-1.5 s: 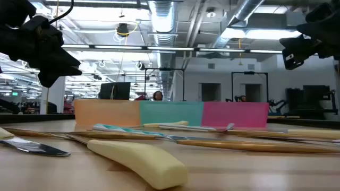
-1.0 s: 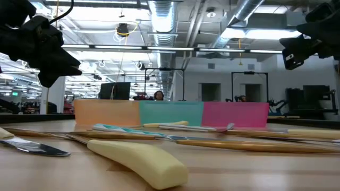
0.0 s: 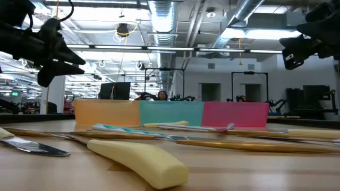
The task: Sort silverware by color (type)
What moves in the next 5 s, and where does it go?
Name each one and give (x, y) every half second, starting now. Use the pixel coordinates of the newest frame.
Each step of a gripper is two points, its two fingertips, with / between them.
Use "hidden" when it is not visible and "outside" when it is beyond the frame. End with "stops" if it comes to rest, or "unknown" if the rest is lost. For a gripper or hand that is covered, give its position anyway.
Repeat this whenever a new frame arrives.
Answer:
robot's left gripper: (84, 72)/(86, 65) (83, 74)/(86, 68) (81, 72)/(85, 68) (80, 73)/(84, 69) (80, 73)/(84, 69) (80, 73)/(84, 69) (80, 73)/(84, 69) (79, 71)/(83, 66) (78, 68)/(82, 63) (79, 57)/(84, 52) (82, 43)/(85, 37)
robot's right gripper: (297, 32)/(280, 44) (297, 32)/(280, 44) (297, 32)/(280, 44) (297, 32)/(280, 44) (297, 32)/(280, 44) (290, 36)/(275, 46) (277, 41)/(267, 51) (269, 32)/(263, 46) (265, 29)/(263, 41) (265, 4)/(264, 15) (244, 20)/(247, 27)

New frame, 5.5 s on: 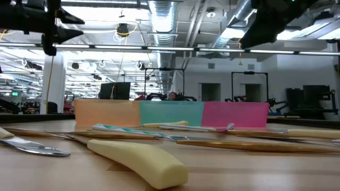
white-handled utensil: (226, 128) (226, 128) (226, 128) (226, 128) (228, 128) (235, 124) (234, 104) (232, 85) (231, 74) hidden hidden
white-handled utensil: (195, 128) (195, 128) (195, 128) (195, 128) (193, 128) (184, 128) stops
robot's left gripper: (84, 32)/(86, 24) (96, 26)/(99, 15) (99, 21)/(102, 12) (98, 23)/(101, 14) (97, 25)/(101, 17) (96, 26)/(101, 18) (96, 26)/(101, 18) (95, 26)/(100, 19) stops
robot's right gripper: (239, 44)/(240, 49) (221, 55)/(217, 58) (225, 82)/(213, 80) (237, 114)/(218, 110) (241, 133)/(224, 130) (235, 132)/(234, 132) (225, 99)/(224, 99) (218, 62)/(219, 63) (232, 89)/(233, 88) (225, 110)/(226, 110) (226, 113)/(227, 113)

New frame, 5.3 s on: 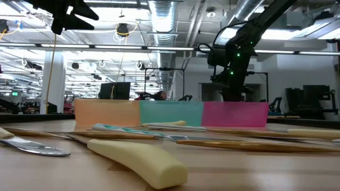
cream-handled knife: (151, 125) (151, 125) (151, 125) (151, 125) (151, 125) (151, 125) (151, 125) (151, 125) (151, 125) (151, 125) (151, 116)
robot's left gripper: (94, 29)/(100, 21) (94, 29)/(100, 21) (99, 26)/(103, 16) (116, 50)/(119, 43) (139, 52)/(143, 44) (150, 86)/(155, 79) (153, 85)/(159, 82) (162, 103)/(167, 102) (160, 116)/(165, 117) (159, 128)/(162, 130) (161, 124)/(162, 124)
robot's right gripper: (226, 113)/(227, 113) (224, 113)/(228, 113) (221, 93)/(224, 93) (207, 58)/(210, 59) (209, 40)/(211, 42) (216, 34)/(219, 36) (221, 14)/(223, 18) (223, 6)/(224, 11) (223, 3)/(224, 8) outside/(224, 2) outside

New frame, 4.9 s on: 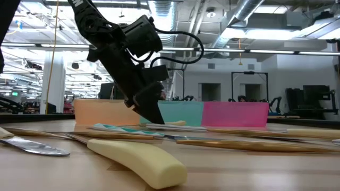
cream-handled knife: (151, 125) (151, 79) (137, 40) (123, 1) (126, 2) (127, 2) (128, 2) (129, 3) (130, 5) (136, 22) (154, 51)
robot's left gripper: (161, 126)/(161, 127) (174, 73)/(175, 72) outside outside outside outside outside outside outside (145, 1)/outside (131, 11)/outside
robot's right gripper: outside outside (212, 11)/(215, 15) (164, 2)/(167, 11) (130, 2)/(139, 19) outside/(134, 14) outside/(133, 6) outside/(133, 7) outside/(131, 2) (134, 21)/(135, 23) (148, 51)/(149, 52)

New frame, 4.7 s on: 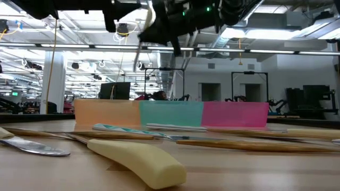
cream-handled knife: (142, 39) (162, 59) (169, 77) (169, 99) (171, 101) (171, 101) hidden hidden hidden hidden hidden
robot's left gripper: (141, 5)/outside (123, 14)/(127, 4) (117, 24)/(122, 15) (116, 27)/(121, 18) (115, 29)/(121, 20) (115, 30)/(121, 22) (114, 34)/(120, 27) (119, 34)/(119, 24) (104, 59)/(97, 47) (103, 64)/(96, 54) (101, 69)/(94, 62)
robot's right gripper: (139, 37)/(140, 39) (159, 59)/(160, 60) (165, 76)/(166, 76) (166, 101)/(167, 102) (169, 103)/(172, 104) (168, 103)/(171, 104) (166, 102)/(172, 104) (172, 57)/(177, 61) (192, 11)/(196, 18) outside/(196, 2) outside

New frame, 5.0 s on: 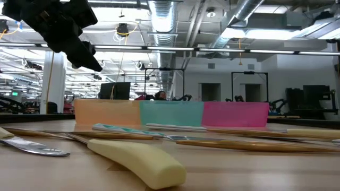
robot's left gripper: (101, 69)/(94, 62) (107, 63)/(103, 55) (121, 42)/(116, 32) (126, 20)/(118, 6) (109, 40)/(97, 28) (116, 68)/(104, 62) (124, 91)/(108, 90) (128, 100)/(112, 100) (129, 98)/(114, 98) (132, 96)/(118, 96) (139, 104)/(126, 105)
robot's right gripper: outside (182, 14)/(186, 22) outside outside outside/(213, 6) (205, 7)/(205, 19) (202, 7)/(203, 19) (201, 8)/(203, 20) (198, 12)/(201, 23) stops

